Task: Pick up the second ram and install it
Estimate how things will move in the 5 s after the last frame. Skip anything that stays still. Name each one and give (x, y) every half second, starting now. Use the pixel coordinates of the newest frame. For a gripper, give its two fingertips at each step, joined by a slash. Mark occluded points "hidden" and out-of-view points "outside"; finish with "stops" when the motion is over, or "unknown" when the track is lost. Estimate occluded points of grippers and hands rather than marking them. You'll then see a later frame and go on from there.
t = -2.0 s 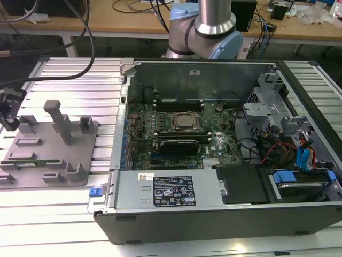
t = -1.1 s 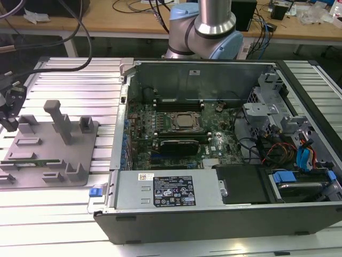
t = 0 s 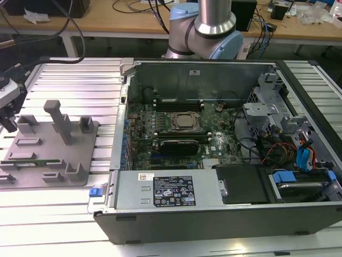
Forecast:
gripper: (14, 139)/(14, 139) (13, 139)/(13, 139) (13, 140)/(13, 140) (13, 141)/(13, 141) (13, 142)/(13, 142) (13, 143)/(13, 143) (12, 144)/(12, 144) (14, 146)/(14, 146) (16, 149)/(16, 149) (18, 154)/(18, 154) (20, 157)/(20, 157)

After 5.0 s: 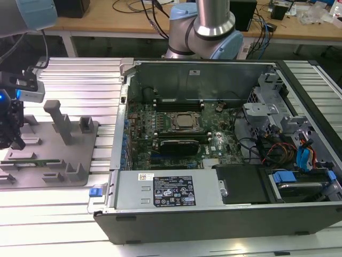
gripper: (20, 157)/(20, 157) (21, 159)/(21, 159) (21, 161)/(21, 161) (22, 165)/(22, 165) (22, 166)/(22, 166) (22, 168)/(22, 168) (22, 168)/(22, 168) (23, 165)/(20, 171) (23, 164)/(20, 173) (25, 166)/(22, 175) (27, 167)/(24, 177)

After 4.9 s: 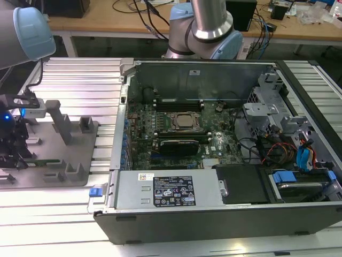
green RAM stick: (32, 163) (32, 163) (32, 163) (32, 162) (32, 162) (31, 162) (27, 157) (21, 149) (13, 138) (8, 126) (8, 115)
gripper: (27, 167)/(24, 177) (26, 169)/(24, 175) (26, 171)/(25, 173) (26, 170)/(25, 173) (26, 171)/(26, 171) (25, 171)/(25, 171) (20, 165)/(20, 165) (13, 158)/(13, 158) (2, 145)/(2, 145) outside outside

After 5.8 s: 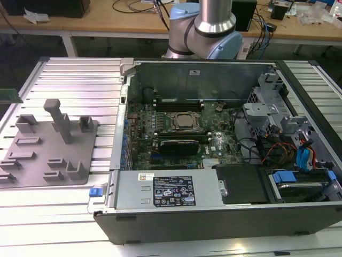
green RAM stick: (6, 96) (6, 90) (5, 84) (5, 79) (7, 78) (17, 77) (33, 77) (49, 77) (74, 77) (101, 77) (133, 77)
gripper: outside outside outside outside outside outside (27, 84)/(27, 84) (49, 84)/(49, 84) (74, 84)/(74, 84) (94, 83)/(94, 83) (127, 83)/(127, 83)

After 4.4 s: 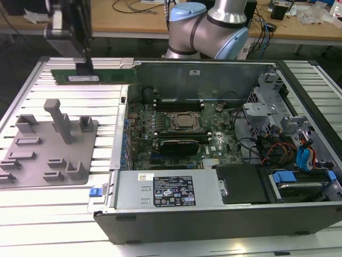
green RAM stick: (95, 77) (126, 77) (158, 77) (184, 77) (186, 77) (186, 77) (185, 78) (185, 83) (185, 86) (185, 89) (185, 91)
gripper: (90, 83)/(90, 83) (121, 83)/(121, 83) (148, 83)/(148, 83) (176, 82)/(176, 82) (180, 82)/(180, 82) (179, 82)/(179, 82) (178, 82)/(178, 82) (178, 87)/(178, 87) (179, 91)/(179, 91) (179, 94)/(179, 94) (179, 96)/(179, 96)

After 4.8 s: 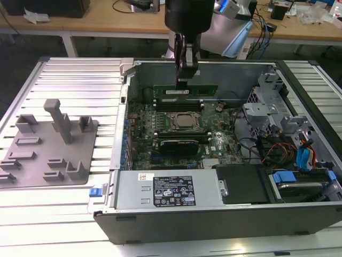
green RAM stick: (185, 90) (185, 93) (185, 96) (185, 99) (185, 103) (184, 108) (184, 112) (183, 115) (183, 117) (183, 119) (183, 120)
gripper: (179, 95)/(179, 95) (179, 97)/(179, 97) (180, 101)/(180, 101) (179, 105)/(179, 105) (179, 108)/(179, 108) (179, 112)/(179, 112) (178, 117)/(178, 117) (178, 121)/(178, 121) stops

